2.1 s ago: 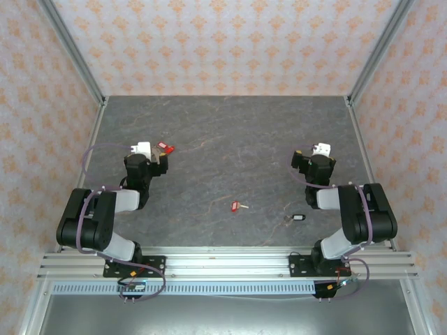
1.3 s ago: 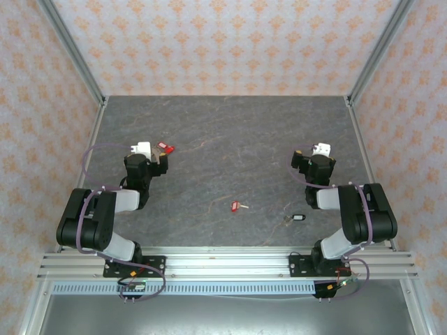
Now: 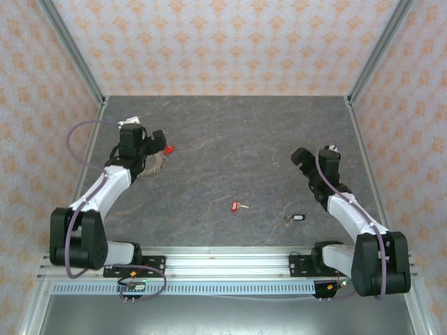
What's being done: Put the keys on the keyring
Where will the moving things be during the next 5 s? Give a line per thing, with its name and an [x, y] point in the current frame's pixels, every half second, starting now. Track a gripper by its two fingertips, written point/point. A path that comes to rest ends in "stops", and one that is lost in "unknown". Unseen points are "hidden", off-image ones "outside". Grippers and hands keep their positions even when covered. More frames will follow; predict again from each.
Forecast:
large metal keyring disc with tags: [148, 162] [148, 162] [148, 162] [167, 169] [193, 180] [209, 189] [209, 189] [209, 189] [211, 188] [213, 186] [214, 184]
robot's left gripper: [134, 143]/[158, 135] [147, 157]/[161, 151] [155, 164]/[167, 158] [170, 166]/[181, 163] [209, 185]/[217, 186] [183, 176]/[200, 175] [183, 187]/[196, 183] [188, 191]/[198, 187] [192, 188]/[200, 186] [195, 186]/[200, 184] [194, 185]/[201, 184]
robot's right gripper: [298, 152]/[313, 166] [282, 151]/[291, 160] [266, 152]/[276, 161] [263, 154]/[273, 163] [261, 159]/[270, 166] [240, 173]/[248, 177] [230, 176]/[238, 178] [224, 178]/[231, 180] [222, 177]/[229, 180] [224, 180]/[229, 182] [228, 180]/[229, 180]

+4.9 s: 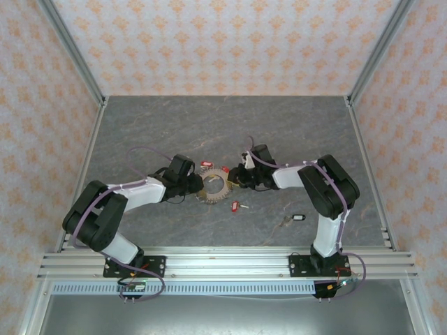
large metal keyring disc with tags: [214, 185] [216, 177] [216, 168] [215, 167] [215, 166] [214, 165] [215, 166] [215, 165] [215, 161] [215, 157] [222, 157]
robot's left gripper: [195, 185]/[200, 184] [186, 186]/[202, 181] [190, 175]/[204, 166] [197, 168]/[203, 163] [198, 164]/[201, 161] [196, 162]/[201, 158] [198, 165]/[204, 161] [203, 166]/[208, 164] [206, 163]/[208, 162] [206, 155]/[207, 154] [212, 153]/[213, 153]
robot's right gripper: [227, 179]/[229, 180] [232, 174]/[232, 174] [233, 165]/[233, 165] [232, 164]/[232, 164] [232, 163]/[232, 163] [232, 160]/[233, 160] [233, 161]/[233, 161] [234, 161]/[234, 161] [234, 160]/[236, 161] [248, 156]/[255, 156] [248, 177]/[254, 171]

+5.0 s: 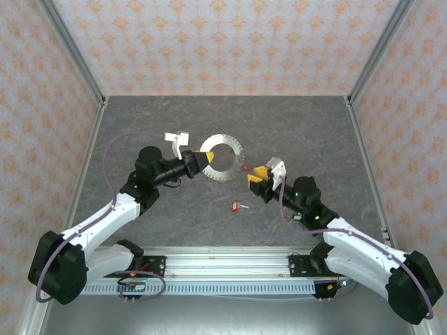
robot's left gripper: [211, 153]/[213, 154] [219, 150]/[220, 150] [219, 149]/[220, 150] [219, 150]/[220, 151] [219, 152]/[220, 153] [219, 153]/[220, 154] [219, 152]/[220, 153] [219, 150]/[219, 151] [217, 146]/[218, 147] stops
robot's right gripper: [249, 175]/[255, 170] [245, 186]/[246, 184] [250, 180]/[252, 178] [249, 181]/[250, 179] [248, 179]/[250, 177] [243, 180]/[245, 178] [246, 179]/[248, 176] [241, 187]/[243, 184] [239, 182]/[241, 179] [240, 176]/[243, 172] [238, 171]/[242, 167]

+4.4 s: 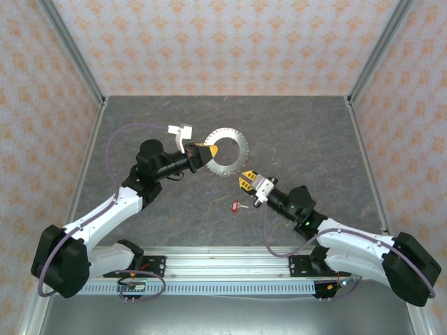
large metal keyring disc with tags: [226, 151] [226, 150] [225, 148] [225, 147] [224, 146] [223, 149] [219, 153] [215, 161] [216, 175] [220, 193] [217, 198]
robot's left gripper: [216, 147]/[217, 147] [215, 146]/[216, 146] [215, 145]/[216, 145] [214, 144]/[215, 144] [213, 142]/[214, 143] [212, 146]/[213, 146] [209, 149]/[210, 148] [198, 164]/[204, 160] [180, 181]/[197, 172] [153, 175]/[172, 164] [148, 172]/[168, 166]
robot's right gripper: [240, 177]/[243, 173] [239, 171]/[242, 167] [238, 169]/[242, 165] [240, 165]/[242, 162] [241, 163]/[241, 163] [241, 168]/[241, 168] [239, 167]/[239, 167] [230, 167]/[230, 167] [222, 167]/[222, 167] [208, 183]/[208, 183] [208, 179]/[208, 179]

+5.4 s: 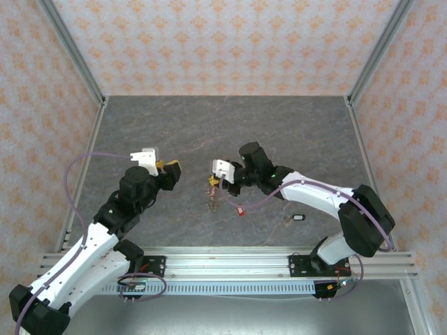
robot's left gripper: [163, 162]/[176, 162] [197, 170]/[204, 178] [209, 181]/[212, 190] [214, 183]/[215, 189] [215, 184]/[216, 188] [215, 186]/[215, 186] stops
robot's right gripper: [211, 181]/[211, 181] [217, 186]/[217, 186] [218, 187]/[218, 187] [218, 188]/[218, 188] [217, 187]/[217, 187] [218, 188]/[218, 187] [218, 187]/[218, 185] [218, 185]/[218, 185] [218, 186]/[218, 186] [217, 186]/[217, 186] [222, 181]/[223, 177]

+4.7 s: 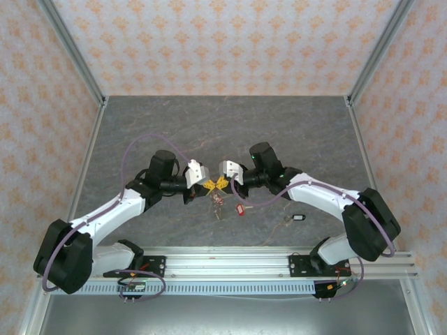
large metal keyring disc with tags: [217, 202] [214, 204] [211, 205] stops
key with black tag: [294, 218] [294, 218] [294, 218] [294, 218] [293, 218] [289, 218] [279, 214] [276, 213] stops
robot's left gripper: [214, 187]/[214, 187] [209, 187]/[209, 187] [204, 190]/[204, 190] stops
robot's right gripper: [218, 186]/[218, 185] [237, 170]/[238, 169] [253, 184]/[255, 184] [282, 198]/[287, 199] [291, 210]/[296, 213] [289, 211]/[293, 214] [273, 203]/[278, 205] [276, 205]/[280, 206] [272, 206]/[277, 207] [272, 208]/[277, 208] [277, 208]/[279, 208]

